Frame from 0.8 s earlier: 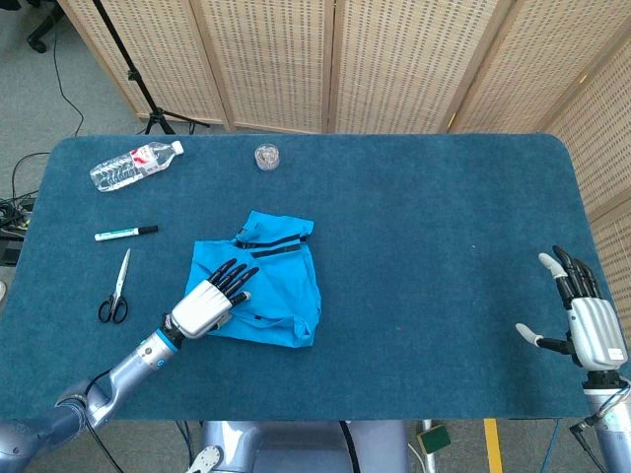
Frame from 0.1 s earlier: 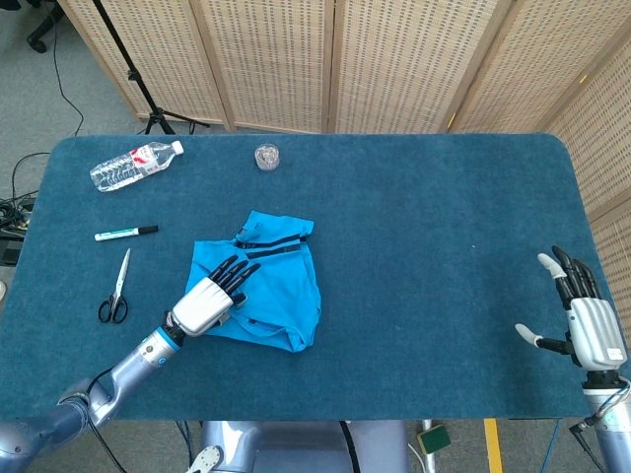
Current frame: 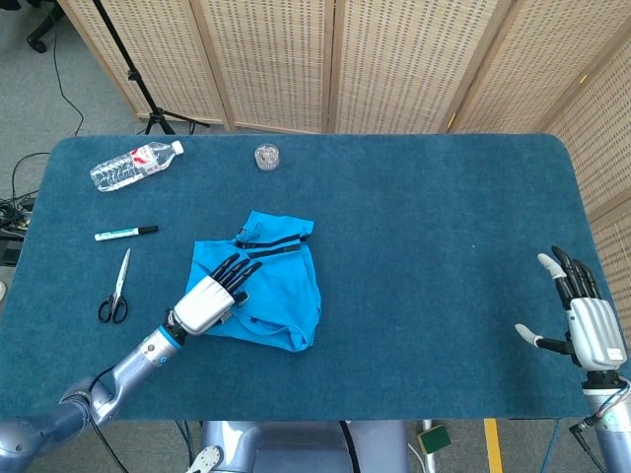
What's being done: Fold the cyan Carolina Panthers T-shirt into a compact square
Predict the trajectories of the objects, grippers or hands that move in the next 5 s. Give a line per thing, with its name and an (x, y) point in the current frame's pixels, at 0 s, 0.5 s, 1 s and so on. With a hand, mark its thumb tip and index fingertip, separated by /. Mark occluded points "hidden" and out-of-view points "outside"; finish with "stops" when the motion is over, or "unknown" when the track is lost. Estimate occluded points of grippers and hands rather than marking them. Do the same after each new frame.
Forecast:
left robot hand: (238, 304)/(246, 299) (245, 297)/(251, 292) (240, 295)/(246, 291) (246, 290)/(252, 286) (264, 279)/(270, 275) (282, 269)/(288, 263) (300, 262)/(306, 256) (311, 256)/(317, 250) (319, 251)/(325, 246) (328, 252)/(338, 242) (318, 253)/(345, 225)
right robot hand: (516, 325)/(538, 255) (517, 325)/(539, 255) (518, 325)/(539, 255) (517, 325)/(539, 255) (518, 324)/(541, 255) (519, 324)/(542, 254) (520, 324)/(543, 253) (523, 323)/(547, 252) (526, 322)/(552, 251) stops

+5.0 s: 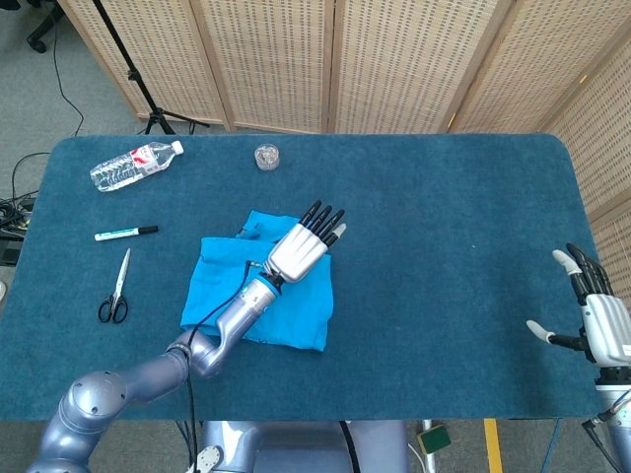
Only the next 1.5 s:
left robot hand: (318, 253)/(345, 225) (267, 258)/(297, 211) (178, 272)/(185, 209) (89, 314)/(70, 249)

